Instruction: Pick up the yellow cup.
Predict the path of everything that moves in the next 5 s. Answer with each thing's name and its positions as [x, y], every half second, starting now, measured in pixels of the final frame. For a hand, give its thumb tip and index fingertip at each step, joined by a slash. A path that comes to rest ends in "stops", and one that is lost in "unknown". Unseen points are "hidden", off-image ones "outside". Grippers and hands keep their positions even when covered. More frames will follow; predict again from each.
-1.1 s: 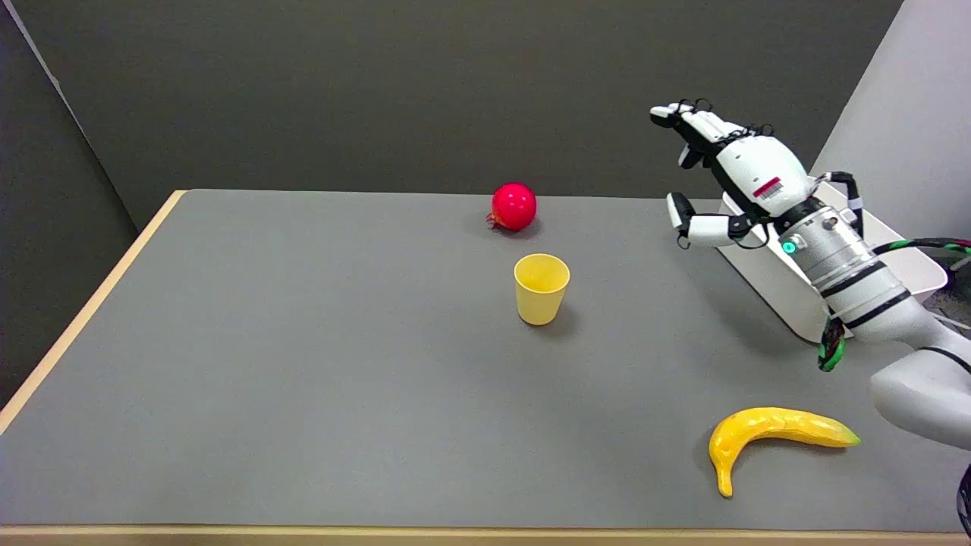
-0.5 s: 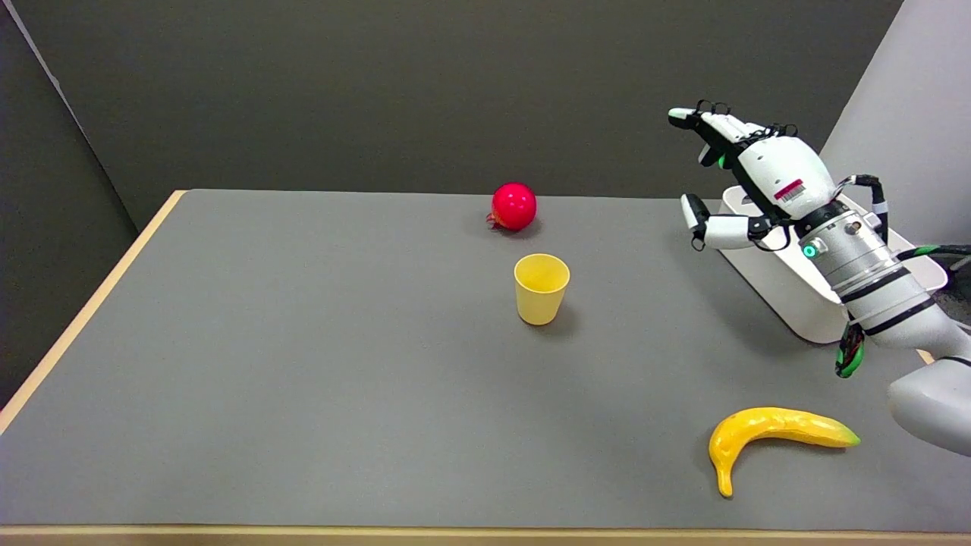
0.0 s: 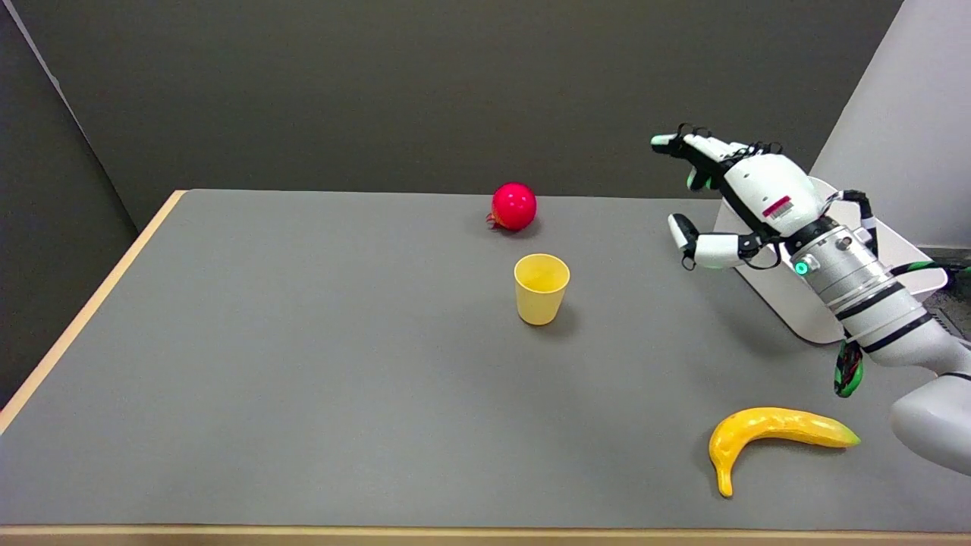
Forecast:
five-fingered robot hand: [672, 217]/[654, 141] [651, 261]/[627, 192] [623, 262]/[615, 198] [594, 259]/[604, 200] [569, 256]/[589, 205] [556, 252]/[572, 215] [549, 257]/[564, 221] [543, 264]/[557, 225] [534, 270]/[546, 229] [541, 263]/[549, 229] [542, 260]/[545, 230]

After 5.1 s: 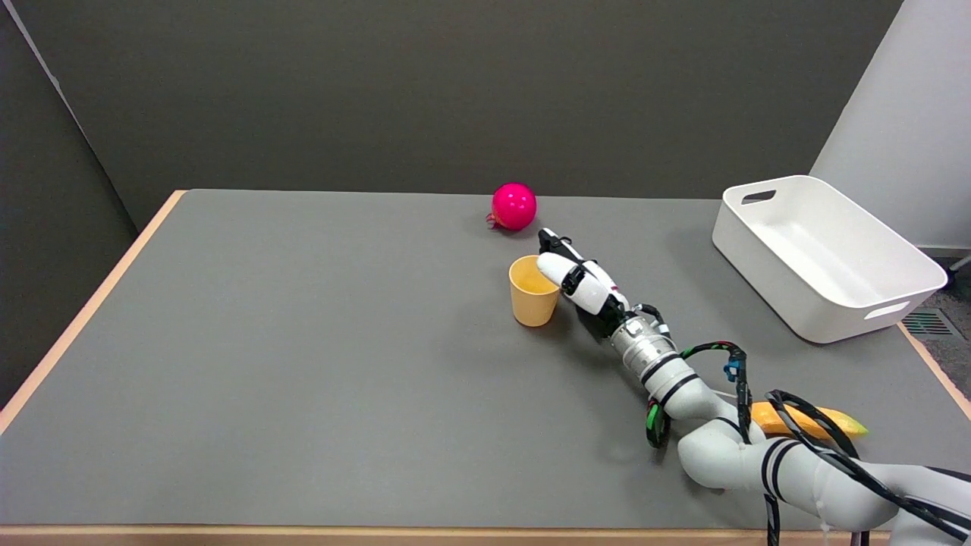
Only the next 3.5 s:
five-fingered robot hand: [542, 259]/[543, 231] [529, 274]/[537, 232] [516, 288]/[530, 233] [512, 297]/[529, 234] [514, 302]/[531, 235] [516, 296]/[516, 246] [510, 296]/[520, 261] [516, 288]/[526, 259]

